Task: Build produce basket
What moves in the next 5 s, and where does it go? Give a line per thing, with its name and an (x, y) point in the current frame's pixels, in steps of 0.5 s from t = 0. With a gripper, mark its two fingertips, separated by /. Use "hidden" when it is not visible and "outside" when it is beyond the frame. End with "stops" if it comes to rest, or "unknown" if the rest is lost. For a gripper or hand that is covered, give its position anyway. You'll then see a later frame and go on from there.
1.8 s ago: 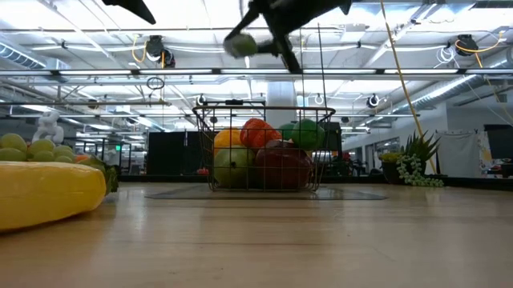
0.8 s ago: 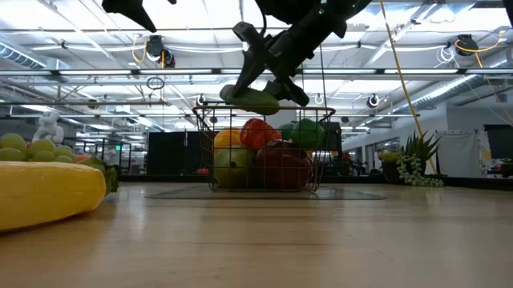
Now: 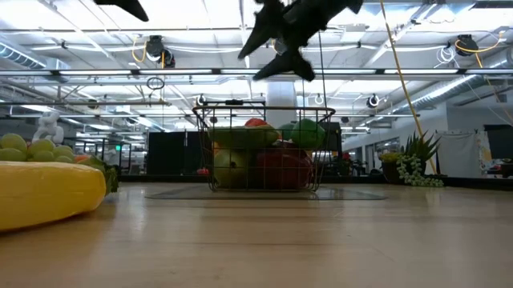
yellow banana: (38, 194) (38, 194) (38, 194) (38, 194) (38, 194) (38, 194) (38, 194) (38, 194) (48, 194) (71, 155) (206, 45)
robot's left gripper: (149, 21)/outside (82, 20)/outside outside outside/(1, 4) outside/(93, 87) (19, 165)/(117, 120) (20, 168)/(110, 137) outside/(28, 193) outside/(16, 219) (62, 200)/(96, 185) (209, 79)/(229, 58)
robot's right gripper: (243, 60)/(257, 78) (283, 9)/(295, 34) (313, 10)/(321, 32) (356, 15)/(359, 34) (361, 12)/(360, 30) (361, 12)/(360, 30) (361, 12)/(360, 30) (361, 12)/(360, 30) (360, 11)/(360, 30) (351, 5)/(351, 24) (351, 4)/(351, 24)

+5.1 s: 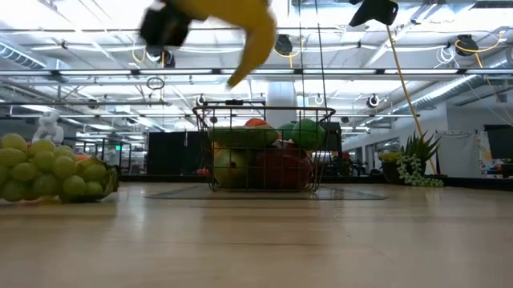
robot's left gripper: (242, 43)/(261, 16) outside outside outside outside outside outside outside outside outside outside
robot's right gripper: (350, 4)/(351, 24) outside outside outside outside outside outside outside outside outside outside

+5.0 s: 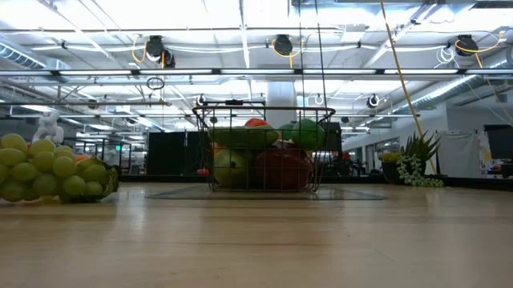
yellow banana: hidden hidden (233, 2) (273, 63) (273, 73) (260, 89) (254, 97) (270, 103) (288, 116) (291, 119) (291, 119)
robot's right gripper: outside outside outside (284, 35)/(285, 48) (290, 41)/(290, 54) (266, 59)/(267, 72) (267, 55)/(269, 77) (293, 52)/(298, 72) (307, 41)/(313, 60) (306, 46)/(312, 65) (310, 92)/(311, 97)

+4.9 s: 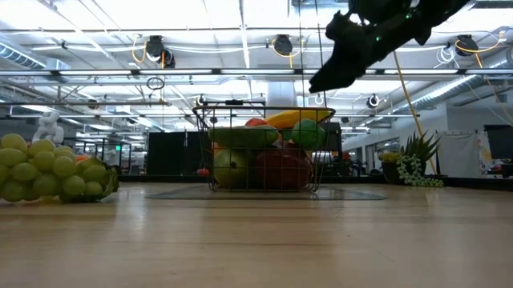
yellow banana: (291, 119) (291, 120) (291, 120) (291, 121) (289, 119) (278, 102) (277, 104) (278, 109) (279, 115) (280, 120) (281, 122)
robot's left gripper: outside outside (197, 3)/outside (197, 5)/outside (199, 1)/outside outside outside (184, 7)/outside (154, 33)/(161, 10) (75, 102)/(86, 85) (17, 153)/(46, 151)
robot's right gripper: (311, 79)/(312, 88) (301, 103)/(302, 100) (295, 100)/(297, 103) (301, 106)/(304, 113) (301, 115)/(305, 120) (294, 82)/(300, 92) (288, 85)/(296, 100) (286, 80)/(299, 105) (296, 45)/(304, 71) (303, 22)/(310, 49) (304, 8)/(309, 39)

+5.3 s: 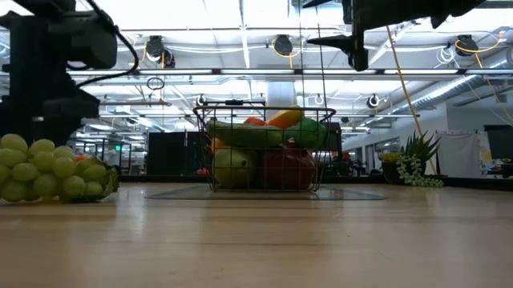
cluster of small orange fruits: (78, 169) (78, 169) (93, 163) (130, 112) (159, 42) (164, 26) (170, 11) (173, 2) hidden hidden (225, 0)
robot's left gripper: (20, 168)/(48, 171) (26, 189)/(46, 190) (48, 192)/(49, 192) (107, 137)/(107, 137) (148, 40)/(147, 40) (155, 17)/(155, 17) (158, 17)/(158, 17) outside outside outside outside
robot's right gripper: (304, 8)/(308, 39) (310, 10)/(311, 41) (313, 17)/(313, 46) outside/(308, 29) outside/(310, 6) outside outside outside/(325, 1) outside/(325, 0) outside outside

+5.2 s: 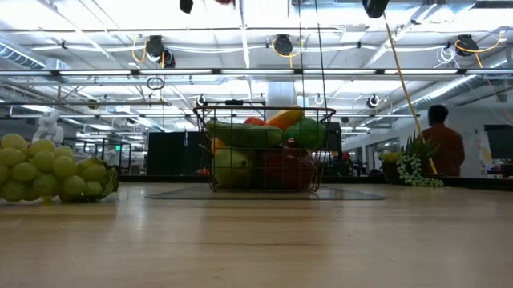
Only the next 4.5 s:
cluster of small orange fruits: (225, 0) (237, 6) (255, 53) (255, 68) (254, 84) (253, 104) (256, 118) stops
robot's left gripper: outside (249, 7)/(249, 6) (243, 70)/(243, 70) (262, 92)/(262, 92) (258, 100)/(258, 100) (257, 109)/(258, 108) (251, 115)/(262, 104) (267, 80)/(275, 69) (248, 86)/(263, 82) (240, 120)/(253, 120)
robot's right gripper: outside outside outside/(328, 21) outside/(328, 24) outside/(332, 23) outside/(330, 12) outside outside outside outside

